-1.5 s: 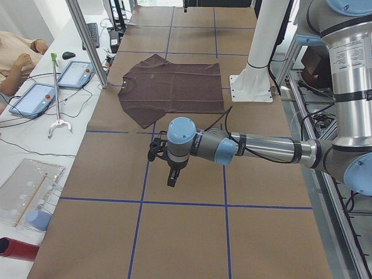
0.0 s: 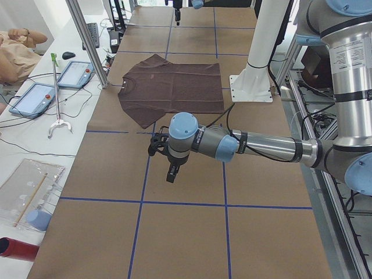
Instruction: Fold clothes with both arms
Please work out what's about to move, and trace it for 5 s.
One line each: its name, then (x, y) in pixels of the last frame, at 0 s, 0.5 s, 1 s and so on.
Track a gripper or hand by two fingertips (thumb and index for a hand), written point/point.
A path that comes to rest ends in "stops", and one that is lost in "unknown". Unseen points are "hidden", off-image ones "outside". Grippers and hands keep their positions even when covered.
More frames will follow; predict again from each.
hand on the left: (17, 38)/(10, 37) (13, 39)/(12, 38) (9, 41)/(15, 38) (9, 40)/(15, 37) (10, 40)/(15, 36) (10, 40)/(15, 37) (9, 41)/(15, 37) (10, 42)/(16, 40) (12, 45)/(19, 44) stops
hand on the right: (21, 38)/(16, 36) (16, 37)/(10, 36) (10, 37)/(4, 36) stops
robot's left gripper: (171, 179)/(179, 160) (171, 178)/(178, 160) (170, 177)/(178, 159) (170, 176)/(178, 158) (170, 176)/(177, 157) (170, 175)/(177, 157) (170, 175)/(177, 157) (170, 174)/(177, 156) (169, 174)/(177, 156) (166, 169)/(176, 152) (161, 146)/(168, 130)
robot's right gripper: (179, 26)/(178, 21) (162, 42)/(163, 37) (156, 52)/(158, 46) (157, 55)/(158, 51) (157, 56)/(158, 52) (157, 55)/(158, 54) (154, 55)/(154, 55) (153, 63)/(153, 63) (153, 68)/(153, 68) (153, 70)/(154, 67) (162, 60)/(163, 56)

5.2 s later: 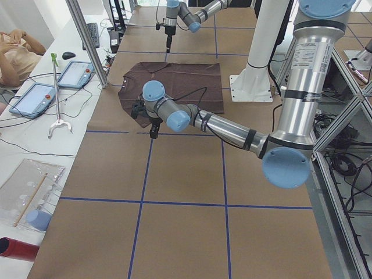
hand on the left: (11, 47)/(19, 45) (7, 39)/(12, 35) outside outside outside outside outside outside outside outside outside
hand on the right: (10, 35)/(3, 34) (10, 34)/(4, 36) (9, 36)/(6, 38) (8, 37)/(8, 41) (8, 38)/(9, 44) stops
robot's left gripper: (155, 136)/(160, 120) (147, 127)/(149, 114) (144, 128)/(145, 117) (144, 130)/(145, 121) (144, 128)/(145, 124) (142, 118)/(143, 118) (142, 112)/(142, 112) (150, 100)/(150, 99) (152, 97)/(152, 97) (146, 97)/(145, 97) (143, 97)/(143, 96)
robot's right gripper: (169, 52)/(170, 49) (177, 37)/(178, 35) (178, 34)/(180, 33) stops

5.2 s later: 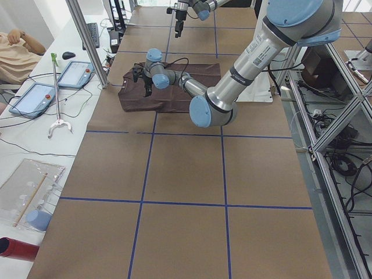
robot's left gripper: (147, 95)/(147, 89) (165, 93)/(164, 83) (170, 93)/(170, 82) (171, 94)/(170, 83) (171, 95)/(170, 84) (171, 95)/(170, 84) (174, 93)/(172, 82) (206, 103)/(202, 93) (223, 112)/(219, 104) (224, 113)/(220, 106) (224, 115)/(220, 108)
robot's right gripper: (177, 38)/(180, 37) (196, 58)/(200, 55) (212, 67)/(216, 63) (217, 67)/(221, 63) (218, 66)/(221, 63) (219, 65)/(219, 64) (218, 63)/(218, 62) stops

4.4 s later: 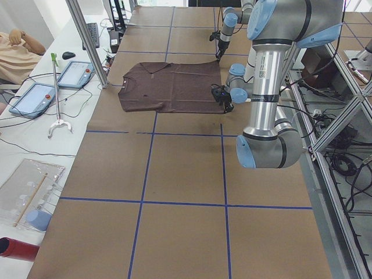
dark brown T-shirt: (172, 88) (172, 88) (172, 87) (173, 87) (175, 85) (171, 87) (164, 88) (158, 88) stops
robot's left gripper: (224, 113)/(220, 105) (224, 115)/(220, 107) (223, 115)/(221, 110) (222, 109)/(222, 109) (228, 94)/(228, 94) (211, 85)/(211, 85) (177, 91)/(177, 90) (150, 99)/(150, 99) (142, 102)/(142, 102) (140, 105)/(140, 104) (139, 104)/(138, 99)
robot's right gripper: (218, 62)/(219, 62) (218, 62)/(218, 62) (218, 61)/(218, 61) (218, 61)/(218, 61) (222, 54)/(222, 54) (208, 52)/(208, 52) (182, 53)/(182, 53) (159, 54)/(160, 54) (148, 55)/(148, 55) (145, 57)/(146, 56) (147, 57)/(150, 55)

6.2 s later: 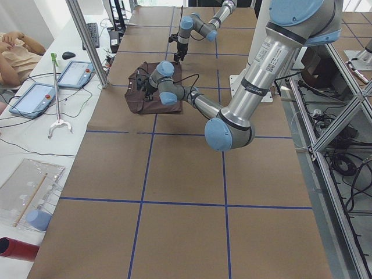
dark brown T-shirt: (155, 89) (155, 89) (156, 89) (171, 83) (191, 79) (206, 76) (206, 76) (206, 76) (206, 76) (206, 76) (198, 79)
hand on the left: (7, 48)/(12, 47) (6, 45)/(7, 43) (6, 42)/(2, 39) (6, 42)/(4, 37) (7, 44)/(5, 39) (8, 47)/(5, 42) (7, 47)/(3, 42) (5, 47)/(1, 43) (4, 47)/(0, 43) outside outside
robot's left gripper: (144, 99)/(144, 91) (144, 100)/(144, 92) (144, 99)/(144, 91) (145, 97)/(144, 89) (148, 91)/(147, 83) (154, 89)/(153, 79) (187, 94)/(183, 84) (202, 102)/(198, 94) (205, 104)/(200, 96) (205, 103)/(202, 97) (200, 99)/(200, 99)
robot's right gripper: (177, 64)/(182, 61) (176, 65)/(181, 61) (178, 65)/(179, 64) (195, 62)/(195, 62) (228, 56)/(228, 56) (237, 56)/(238, 53) (205, 48)/(211, 44) (188, 47)/(194, 44) stops

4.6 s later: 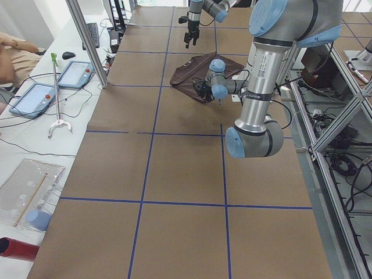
dark brown T-shirt: (206, 76) (197, 80) (188, 84) (178, 87) (171, 90) stops
robot's left gripper: (205, 103)/(202, 98) (199, 99)/(199, 99) (169, 98)/(169, 97) (138, 94)/(138, 94) (143, 89)/(141, 82) (153, 87)/(151, 79) stops
robot's right gripper: (188, 48)/(194, 45) (187, 50)/(194, 46) (186, 50)/(193, 47) (185, 51)/(192, 49) (188, 62)/(194, 58) (201, 75)/(203, 68) (205, 81)/(205, 73) (206, 80)/(206, 72) (208, 69)/(206, 60) (205, 69)/(204, 61) (199, 74)/(203, 70)

